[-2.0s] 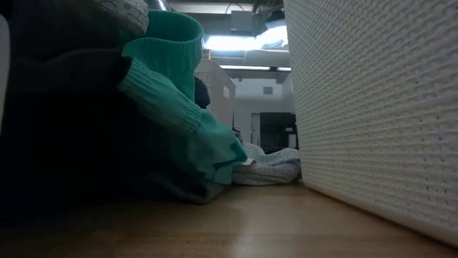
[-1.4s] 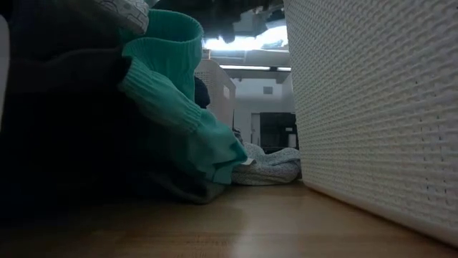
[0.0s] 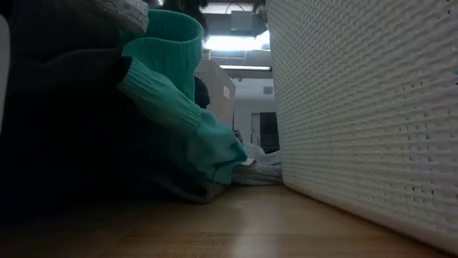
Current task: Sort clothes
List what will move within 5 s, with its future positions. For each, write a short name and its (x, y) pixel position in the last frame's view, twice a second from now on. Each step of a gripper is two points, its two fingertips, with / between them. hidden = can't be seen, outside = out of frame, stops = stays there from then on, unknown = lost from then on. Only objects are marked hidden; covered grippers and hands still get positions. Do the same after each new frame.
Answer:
dark navy garment: (196, 100) (200, 106) (202, 108) (204, 79) (205, 51) (210, 43) (216, 50) (220, 54) hidden hidden hidden
black robot gripper: (165, 64)/(190, 61) (175, 93)/(195, 90) (182, 97)/(190, 95) (183, 60)/(191, 58) (184, 23)/(192, 22) outside outside outside outside outside outside

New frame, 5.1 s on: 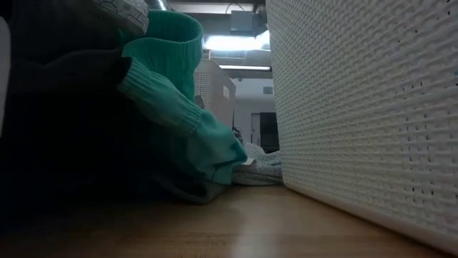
black robot gripper: outside outside outside outside outside outside (174, 45)/(206, 41) (171, 77)/(201, 73) (169, 108)/(196, 105) (172, 96)/(189, 95) (174, 62)/(183, 62)

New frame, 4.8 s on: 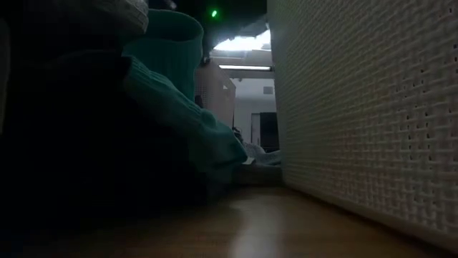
black robot gripper: (175, 82)/(185, 82) (172, 32)/(180, 32) outside outside outside outside outside outside outside (182, 64)/(206, 67) (186, 92)/(209, 92)

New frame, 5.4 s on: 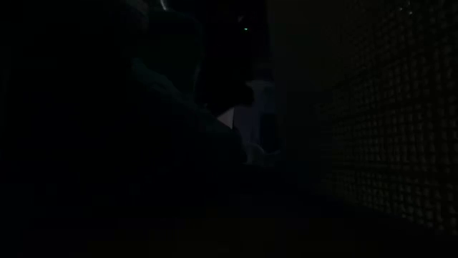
light gray speckled garment: (254, 163) (254, 163) (245, 152) (233, 131) (233, 104) (233, 104) (233, 104) (233, 104) (233, 104) (232, 114) (231, 130)
black robot gripper: (190, 129)/(213, 125) (197, 137)/(210, 136) (201, 108)/(210, 109) (202, 66)/(210, 68) outside outside outside outside outside outside outside

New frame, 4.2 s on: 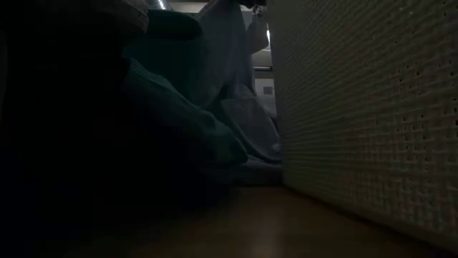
light gray speckled garment: (233, 104) (232, 120) (230, 136) (230, 136) (230, 136) (230, 136) (230, 136) (230, 136) (229, 142) (229, 145) (226, 113)
black robot gripper: outside outside outside outside outside outside outside (179, 64)/(202, 70) (179, 104)/(202, 104) (190, 133)/(199, 133) outside

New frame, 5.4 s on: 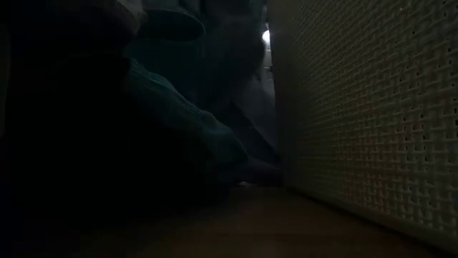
light gray speckled garment: (230, 87) (235, 72) (247, 76) (258, 80) hidden hidden hidden hidden hidden hidden hidden

